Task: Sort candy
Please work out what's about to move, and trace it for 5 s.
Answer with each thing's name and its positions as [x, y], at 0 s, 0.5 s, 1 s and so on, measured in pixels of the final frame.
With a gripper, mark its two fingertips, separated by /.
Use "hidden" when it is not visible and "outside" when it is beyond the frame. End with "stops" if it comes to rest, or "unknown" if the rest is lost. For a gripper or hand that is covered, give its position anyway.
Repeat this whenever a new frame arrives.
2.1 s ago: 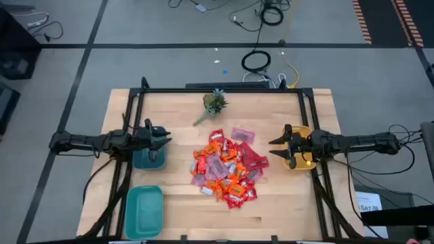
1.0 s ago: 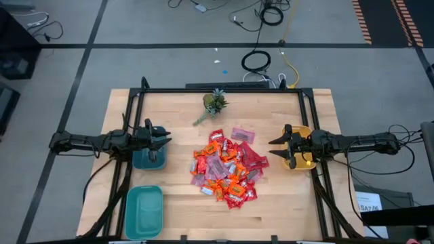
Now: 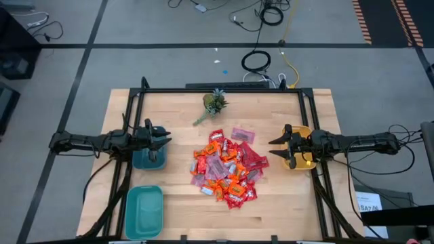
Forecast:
robot's left gripper: [171, 134]/[172, 140] [171, 134]/[172, 140] [171, 134]/[172, 140] [171, 134]/[172, 140] [171, 134]/[172, 140] [171, 133]/[172, 138] [167, 123]/[168, 127] [159, 114]/[162, 117] [153, 113]/[158, 114] [158, 136]/[163, 137] [145, 170]/[151, 171]

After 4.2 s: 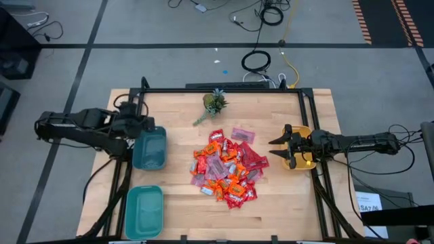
teal green plastic bin: [144, 212] [144, 212] [144, 212] [144, 212] [144, 212] [144, 212] [143, 212] [144, 211] [145, 212] [149, 214] [166, 205]
robot's left gripper: [150, 119]/[154, 119] [157, 150]/[162, 151] [146, 178]/[151, 180] [143, 178]/[148, 180] [140, 180]/[150, 184] [137, 186]/[146, 190] [128, 192]/[138, 195] [123, 193]/[133, 196] [130, 201]/[138, 203] [139, 200]/[139, 200] [155, 189]/[156, 189]

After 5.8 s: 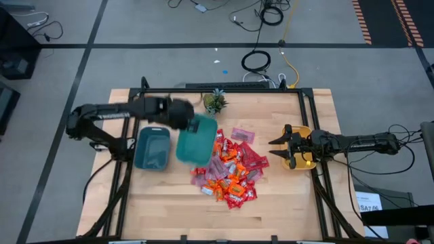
teal green plastic bin: [197, 139] [197, 139] [197, 139] [199, 139] [206, 139] [209, 139] stops
robot's left gripper: [186, 124]/[187, 124] [185, 107]/[185, 107] [186, 121]/[186, 121] [190, 131]/[190, 132] [205, 132]/[205, 132] [198, 125]/[198, 125] [197, 126]/[200, 127] [187, 119]/[191, 121] [174, 129]/[178, 130] [166, 141]/[170, 142] [169, 140]/[172, 141]

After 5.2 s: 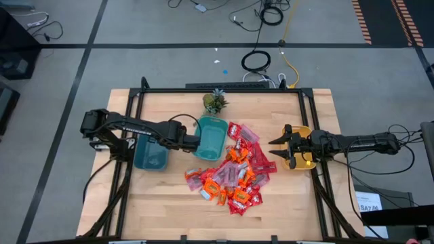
blue plastic bin: [152, 148] [152, 148] [152, 148] [152, 148] [152, 148] [154, 148] [160, 144] [166, 139] [169, 136] stops
robot's left gripper: [169, 141]/[173, 142] [172, 140]/[176, 141] [173, 140]/[180, 143] [164, 144]/[171, 146] [164, 148]/[170, 150] [171, 146]/[174, 147] [178, 141]/[178, 141] [186, 134]/[186, 134] stops

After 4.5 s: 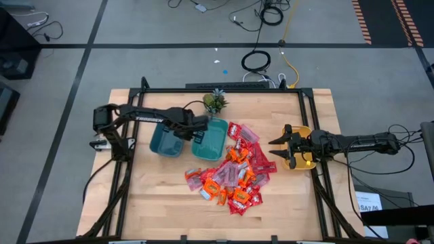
yellow plastic bin: [298, 148] [298, 148] [298, 148] [298, 148] [298, 148] [298, 148] [298, 148] [298, 148] [287, 135] [273, 119] [264, 114]
robot's left gripper: [184, 135]/[186, 136] [184, 135]/[187, 136] [185, 137]/[187, 138] [189, 137]/[191, 139] [197, 141]/[199, 143] [199, 142]/[201, 144] stops
robot's right gripper: [269, 151]/[268, 143] [269, 151]/[268, 143] [269, 151]/[268, 143] [269, 150]/[268, 143] [270, 151]/[269, 144] [268, 147]/[268, 135] [286, 142]/[281, 133] [283, 145]/[275, 139] [274, 138]/[274, 137] [275, 109]/[275, 109] [270, 107]/[270, 107]

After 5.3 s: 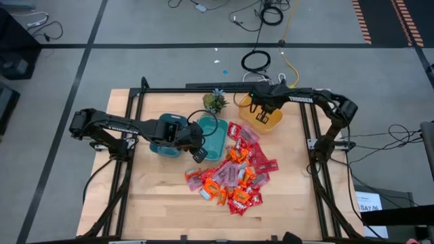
yellow plastic bin: [260, 113] [260, 134] [264, 150] [271, 131] [273, 127] stops
pile of wrapped candy: [235, 171] [235, 174] [235, 180] stops
robot's left gripper: [200, 144]/[202, 146] [200, 146]/[202, 148] [200, 146]/[202, 148] [200, 145]/[202, 147] [200, 145]/[202, 147] [200, 144]/[202, 146] [199, 142]/[200, 145] [197, 137]/[197, 140] [192, 142]/[193, 145] [183, 130]/[185, 132] [178, 125]/[180, 127]
robot's right gripper: [268, 111]/[268, 111] [269, 129]/[269, 129] [271, 138]/[271, 138] [281, 120]/[281, 120] [282, 118]/[282, 118] [281, 118]/[284, 114] [295, 122]/[299, 117] [301, 124]/[305, 120] [296, 127]/[299, 124] [283, 126]/[284, 123] [266, 124]/[267, 120]

